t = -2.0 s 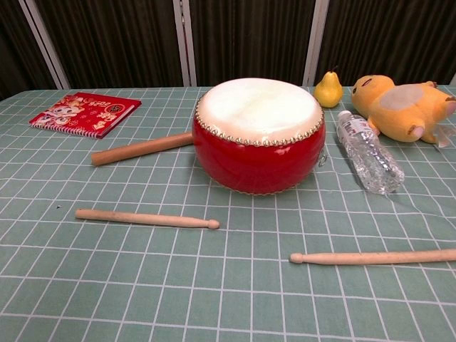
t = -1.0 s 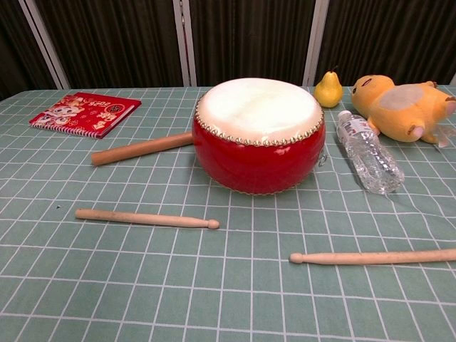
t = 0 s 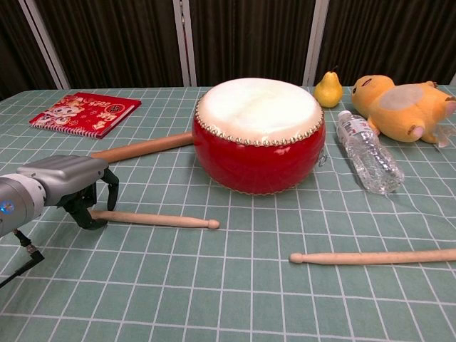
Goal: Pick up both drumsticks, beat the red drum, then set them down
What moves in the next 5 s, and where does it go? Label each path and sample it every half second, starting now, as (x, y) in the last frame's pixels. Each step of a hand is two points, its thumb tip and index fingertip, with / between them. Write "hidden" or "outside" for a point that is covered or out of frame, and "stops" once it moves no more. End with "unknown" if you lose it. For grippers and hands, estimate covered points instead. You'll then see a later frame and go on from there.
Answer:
light wooden drumstick: (147, 219) (146, 220) (139, 163) (83, 108) (60, 104) (55, 109) (53, 109) (50, 108) (58, 102) (116, 68) (179, 38)
light wooden drumstick: (378, 257) (378, 257) (378, 257) (378, 257) (378, 257) (378, 257) (377, 258) (373, 259) (378, 194) (425, 95) (412, 66)
left robot hand: (105, 222)/(110, 209) (110, 224)/(113, 214) (91, 168)/(94, 156) (31, 120)/(33, 105) (7, 119)/(9, 103) (3, 123)/(5, 107) (1, 123)/(4, 107) (0, 122)/(1, 106) (7, 114)/(9, 99) (65, 76)/(67, 61) (139, 46)/(139, 33)
right robot hand: outside outside outside outside outside (444, 261)/(437, 240) (431, 264)/(425, 244) (423, 263)/(420, 250) (446, 209)/(445, 194) outside outside

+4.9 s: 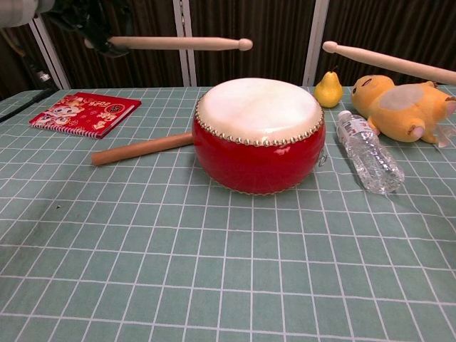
light wooden drumstick: (168, 43) (224, 19) (188, 97) hidden hidden hidden hidden hidden (177, 94) hidden hidden
light wooden drumstick: (411, 68) (417, 54) (434, 75) (385, 28) (318, 42) (305, 77) (332, 61) (375, 34) (397, 36) (360, 14) (301, 56)
left robot hand: (128, 51)/(128, 37) (185, 29)/(185, 16) (152, 108)/(158, 95) outside outside outside outside outside (140, 98)/(148, 86) outside outside
right robot hand: outside outside outside (432, 33)/(436, 16) (381, 60)/(384, 44) (364, 83)/(363, 68) (386, 67)/(388, 51) (426, 49)/(431, 31) outside (408, 28)/(413, 9) (359, 69)/(360, 53)

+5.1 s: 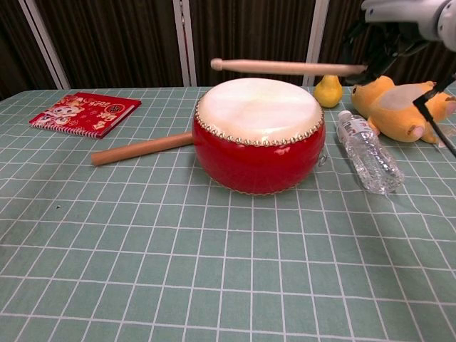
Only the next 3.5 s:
light wooden drumstick: hidden hidden hidden (120, 129) (142, 190) (153, 212) (152, 219) (152, 219)
light wooden drumstick: (289, 68) (323, 113) (369, 117) (435, 177) (442, 195) (447, 226) (455, 260) (452, 256)
left robot hand: outside outside outside (71, 142)/(75, 126) (95, 193)/(99, 180) (106, 209)/(112, 197) (93, 214)/(114, 179) (35, 178)/(68, 104)
right robot hand: (346, 80)/(347, 63) (377, 109)/(373, 95) (403, 98)/(400, 81) outside outside outside outside outside

